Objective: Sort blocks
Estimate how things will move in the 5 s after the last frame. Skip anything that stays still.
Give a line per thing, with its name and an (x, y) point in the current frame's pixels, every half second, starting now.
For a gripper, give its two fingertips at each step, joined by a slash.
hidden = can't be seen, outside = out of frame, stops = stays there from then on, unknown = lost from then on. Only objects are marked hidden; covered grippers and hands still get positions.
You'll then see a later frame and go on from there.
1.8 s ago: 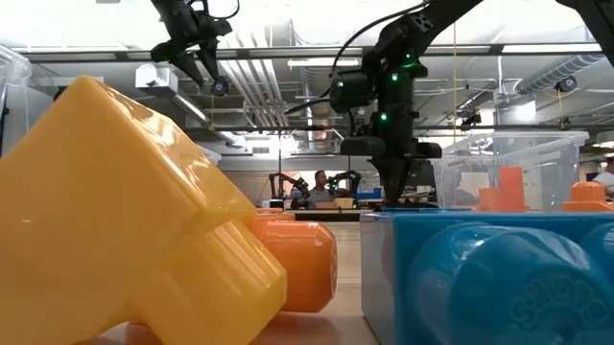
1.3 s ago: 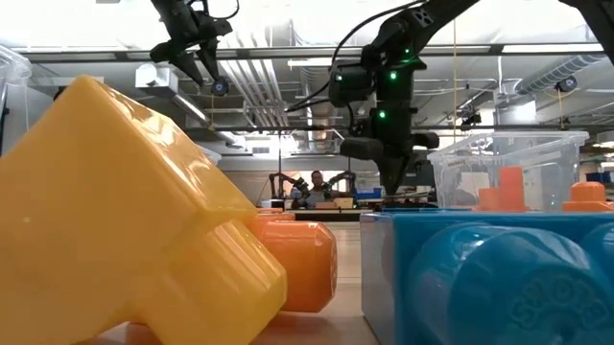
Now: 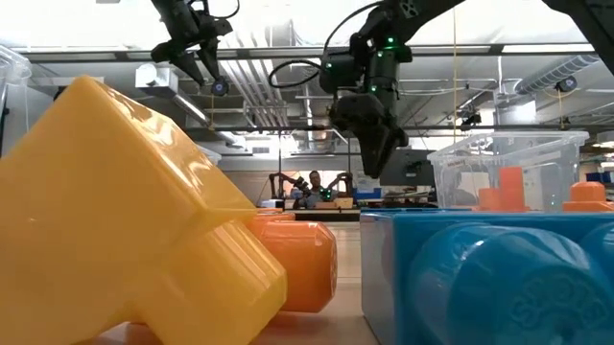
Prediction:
small blue block: (384, 221) (384, 221) (384, 221) (384, 221) (370, 198) (342, 119) hidden hidden hidden hidden hidden
left gripper: (203, 84)/(219, 80) (205, 84)/(220, 80) (206, 84)/(222, 80) (207, 84)/(223, 80) (219, 77)/(232, 71) (245, 58)/(252, 48) outside outside outside outside outside
right gripper: (371, 178)/(377, 177) (377, 198)/(395, 201) (382, 222)/(400, 220) (384, 224)/(395, 221) (372, 197)/(385, 194) (342, 108)/(359, 111) outside outside outside outside outside

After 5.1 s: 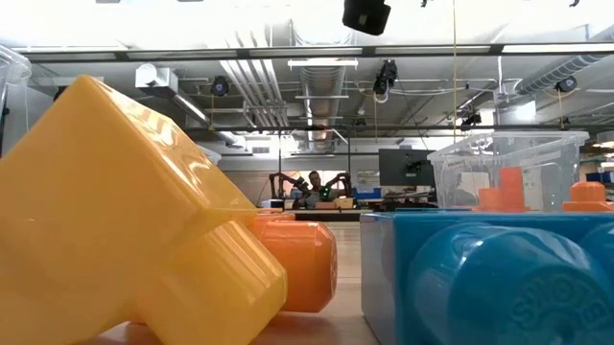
left gripper: outside outside outside outside outside (214, 62)/(218, 59) (245, 137)/(250, 136) (258, 181)/(263, 180) (257, 199)/(261, 198) (256, 209)/(261, 207) (268, 196)/(272, 193)
right gripper: outside outside outside outside outside (393, 76)/(424, 99) (424, 55)/(456, 83) (425, 62)/(458, 89) (415, 75)/(449, 98) stops

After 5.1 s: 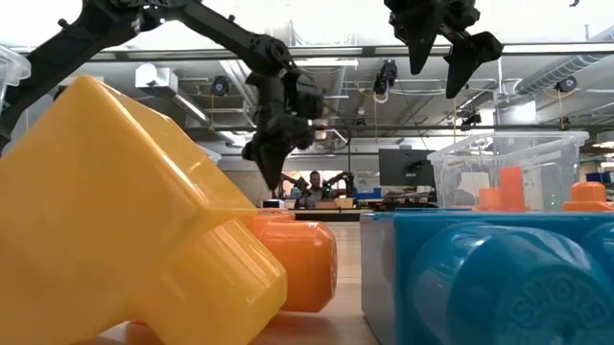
orange single-stud block: (272, 218) (272, 218) (271, 218) (269, 218) (283, 196) (317, 139) (344, 92) (335, 84) (351, 53) (356, 50) (362, 47)
left gripper: (272, 192)/(275, 189) (269, 201)/(276, 200) (266, 213)/(273, 213) (264, 218)/(269, 219) (277, 197)/(283, 199) (312, 139)/(322, 140) (338, 91)/(351, 92) (331, 83)/(343, 86) (347, 51)/(361, 54) (354, 48)/(366, 52) (361, 45)/(372, 50)
right gripper: (414, 75)/(449, 99) (413, 75)/(448, 99) (411, 74)/(446, 99) (410, 74)/(444, 99) (401, 73)/(436, 98) (381, 70)/(418, 95) (367, 63)/(405, 89) (376, 43)/(413, 71) (367, 23)/(399, 63) (364, 21)/(389, 60) (361, 19)/(379, 58)

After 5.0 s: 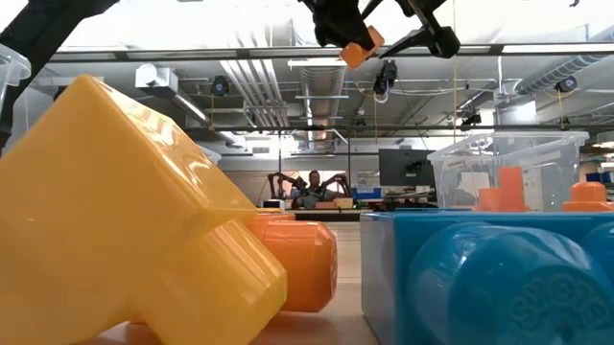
orange single-stud block: (362, 47) (372, 58) (382, 70) (413, 83) (450, 97) (482, 107) (504, 130) (486, 203) (481, 207) stops
left gripper: (361, 45)/(372, 50) (365, 45)/(368, 56) (369, 44)/(364, 63) outside outside outside outside (272, 15)/(278, 12) outside outside outside
right gripper: (361, 19)/(379, 58) (370, 34)/(388, 60) (380, 50)/(397, 63) (409, 67)/(425, 73) (442, 85)/(457, 86) (470, 98)/(485, 95) (490, 107)/(506, 102) (476, 115)/(495, 110) outside outside outside

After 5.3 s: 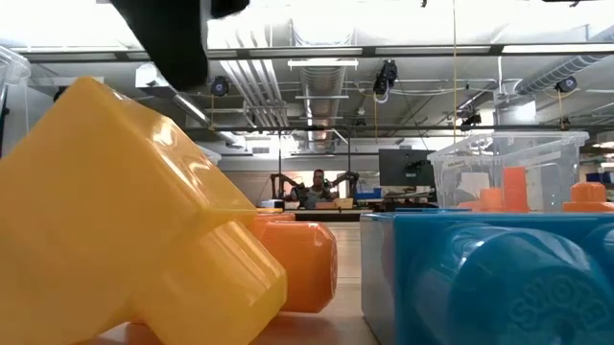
yellow block: (117, 226) (117, 226) (119, 227) (132, 228) (141, 94) hidden hidden (199, 11) (147, 95) (144, 121) (124, 190)
left gripper: (184, 92)/(213, 17) (106, 163)/(168, 144) (11, 255)/(178, 206) (34, 273)/(158, 225) (80, 93)/(158, 75) outside outside (195, 15)/(201, 10) (150, 98)/(148, 93) (149, 125)/(143, 122) (143, 137)/(157, 135)
right gripper: outside outside outside outside outside outside outside (340, 29)/(341, 34) (326, 65)/(329, 70) (329, 77)/(332, 81) (332, 76)/(334, 80)

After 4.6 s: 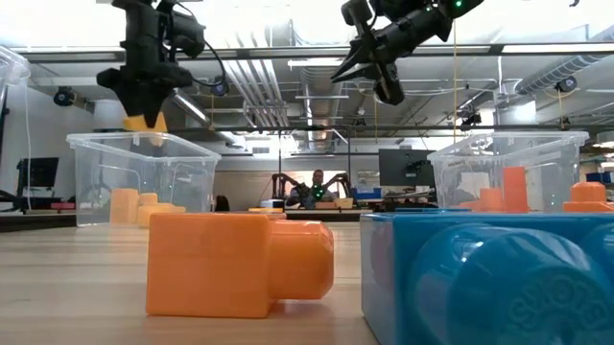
yellow block: (146, 124) (119, 207) stops
small blue block: (409, 217) (409, 217) (409, 217) (409, 217) (409, 217) (409, 217) (409, 217) (409, 217) (388, 189) (293, 206) (282, 209)
left gripper: (151, 127)/(145, 125) (141, 140)/(160, 137) (180, 114)/(196, 108) (219, 88)/(232, 79) (234, 79)/(247, 68) (234, 79)/(246, 69) (234, 79)/(246, 69) (234, 79)/(246, 69) (234, 79)/(246, 69) (260, 54)/(267, 32) (259, 87)/(276, 69)
right gripper: (330, 79)/(333, 82) (332, 76)/(334, 80) (360, 111)/(363, 113) (388, 147)/(392, 147) (388, 175)/(392, 174) (390, 198)/(406, 194) (393, 217)/(414, 213) (396, 219)/(409, 216) (375, 188)/(387, 178) (347, 66)/(352, 63) (366, 97)/(371, 95)

